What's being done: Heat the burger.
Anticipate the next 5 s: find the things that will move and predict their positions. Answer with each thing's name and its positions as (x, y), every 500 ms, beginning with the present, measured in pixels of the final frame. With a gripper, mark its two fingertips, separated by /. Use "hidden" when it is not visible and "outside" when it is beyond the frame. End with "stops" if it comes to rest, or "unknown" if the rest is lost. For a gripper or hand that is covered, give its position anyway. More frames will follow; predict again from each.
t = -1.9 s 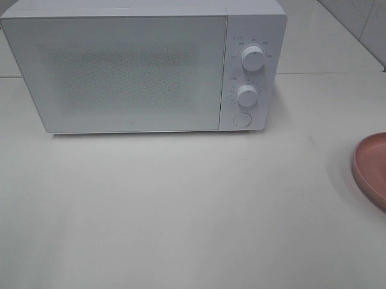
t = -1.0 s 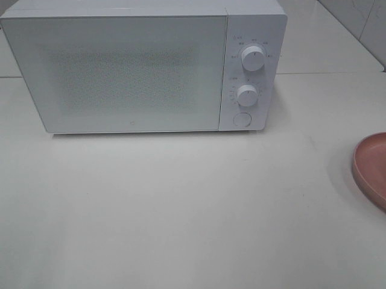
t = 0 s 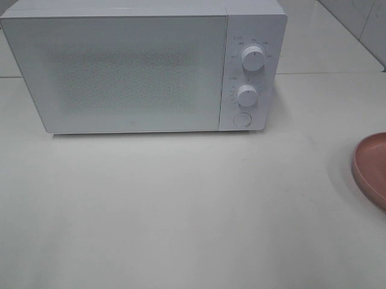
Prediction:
black robot gripper: outside outside (375, 54)/(380, 47) (360, 59)/(365, 51) (330, 88)/(336, 80) (301, 105)/(307, 99) (277, 119)/(283, 115) (269, 127)/(273, 127) (270, 132)/(274, 135) (270, 133)/(273, 137) (270, 132)/(271, 137)

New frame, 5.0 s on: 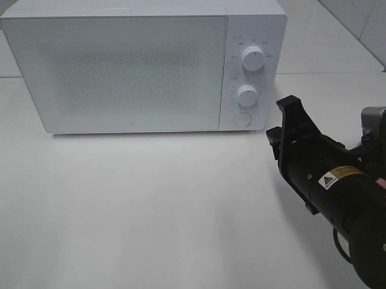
white microwave door: (124, 76) (124, 76) (124, 76) (124, 76) (124, 76) (124, 76) (124, 76) (124, 76) (124, 76) (124, 79) (122, 85)
black robot gripper: (270, 132)/(271, 137) (264, 136)/(266, 142) (259, 140)/(260, 146) (256, 141)/(257, 147) (250, 126)/(250, 132) (243, 121)/(244, 126) (246, 119)/(246, 124) (244, 117)/(244, 123) (242, 117)/(242, 122) stops

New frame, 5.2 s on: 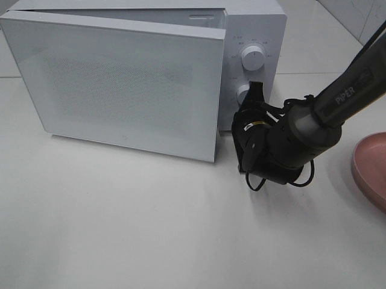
white microwave door: (122, 87) (92, 118) (62, 130) (52, 134) stops
black robot gripper: (240, 116)/(241, 122) (240, 116)/(241, 122) (240, 115)/(240, 121) (242, 113)/(242, 119) (242, 117)/(243, 123) (240, 131)/(241, 136) (238, 153)/(242, 157) (258, 174)/(268, 175) (293, 185)/(312, 184) (306, 202)/(326, 200) (347, 201)/(369, 193)

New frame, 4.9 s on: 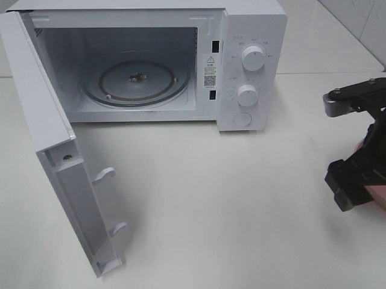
black robot gripper: (344, 208)/(364, 199) (361, 173)/(385, 166) (345, 183)/(385, 176) (338, 189)/(385, 182) (338, 194)/(385, 187) (335, 196)/(382, 190) (343, 194)/(376, 189) (356, 190)/(368, 185) (364, 192)/(372, 188) (367, 196)/(374, 191) (371, 191)/(379, 186)

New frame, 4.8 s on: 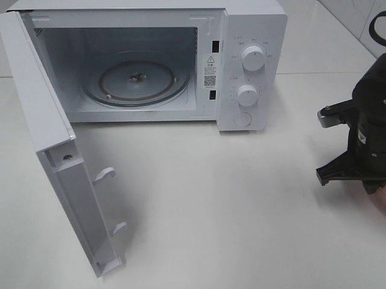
pink plate: (385, 175) (385, 169) (385, 173) (385, 183) (385, 192) (385, 195) (385, 193) (385, 183) (375, 170) (348, 160) (320, 153)
burger: hidden hidden hidden hidden hidden hidden hidden hidden (380, 142) (359, 131) (328, 123)
black robot gripper: (370, 193)/(377, 188) (374, 188)/(381, 184) (372, 204)/(379, 198) (366, 224)/(373, 217) (374, 228)/(381, 222) (383, 233)/(385, 227) (385, 235)/(385, 228) (379, 228)/(381, 221) (367, 217)/(370, 209) (351, 208)/(353, 199) (331, 201)/(334, 192)

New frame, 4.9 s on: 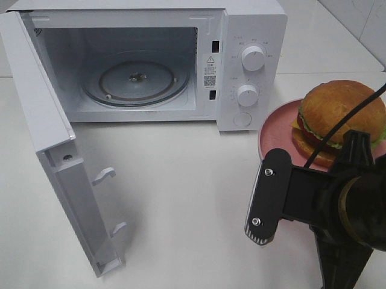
pink plate: (330, 152) (294, 153) (258, 154) (226, 157) (220, 169) (220, 176) (222, 175) (213, 159) (198, 146) (183, 136) (167, 126)
burger: (340, 123) (297, 123) (255, 123) (216, 124) (206, 138) (204, 145) (207, 144) (202, 128) (190, 116) (174, 106) (159, 98)
black robot gripper: (338, 200)/(341, 191) (312, 201)/(314, 192) (286, 201)/(288, 192) (263, 203)/(265, 194) (260, 214)/(262, 205) (264, 217)/(266, 208) (268, 211)/(270, 202) (260, 194)/(262, 185) (242, 179)/(244, 170) (222, 166)/(224, 157) (202, 153)/(204, 145)

